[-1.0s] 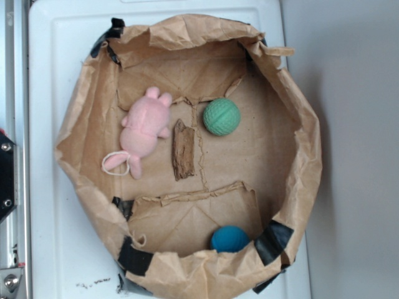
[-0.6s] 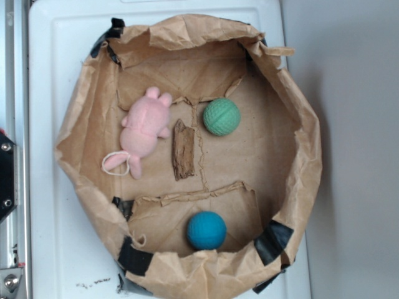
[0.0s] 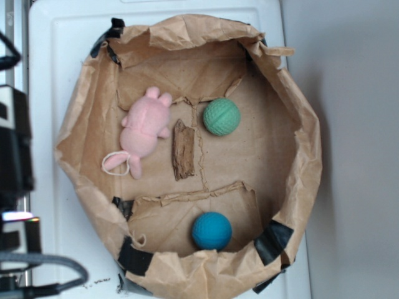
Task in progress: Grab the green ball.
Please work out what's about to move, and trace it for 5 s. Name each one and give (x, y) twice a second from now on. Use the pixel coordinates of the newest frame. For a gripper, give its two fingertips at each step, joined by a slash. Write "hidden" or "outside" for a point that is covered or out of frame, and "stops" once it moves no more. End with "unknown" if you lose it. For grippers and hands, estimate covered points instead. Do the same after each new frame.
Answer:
green ball: (221, 116) hidden hidden hidden (221, 116) hidden hidden hidden (219, 131) stops
brown piece of wood: (184, 150) (184, 150) (184, 150) (184, 150) (184, 150) (180, 148) (173, 144) stops
black robot gripper: outside outside (211, 201)/(212, 130) (218, 197)/(220, 126) (224, 158)/(227, 90) (213, 157)/(217, 93) (200, 164)/(206, 105) (202, 155)/(210, 105) (197, 143)/(212, 105) (199, 146)/(210, 92) (205, 156)/(209, 94)

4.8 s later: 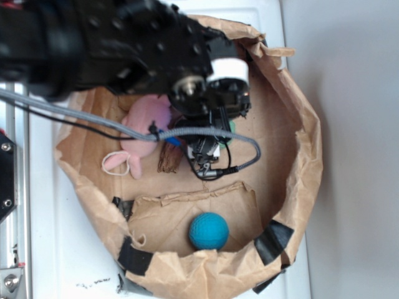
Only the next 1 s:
green ball: (217, 131) (217, 136) (216, 142)
black robot gripper: (203, 151)/(207, 90) (209, 162)/(213, 101) (215, 172)/(219, 113)

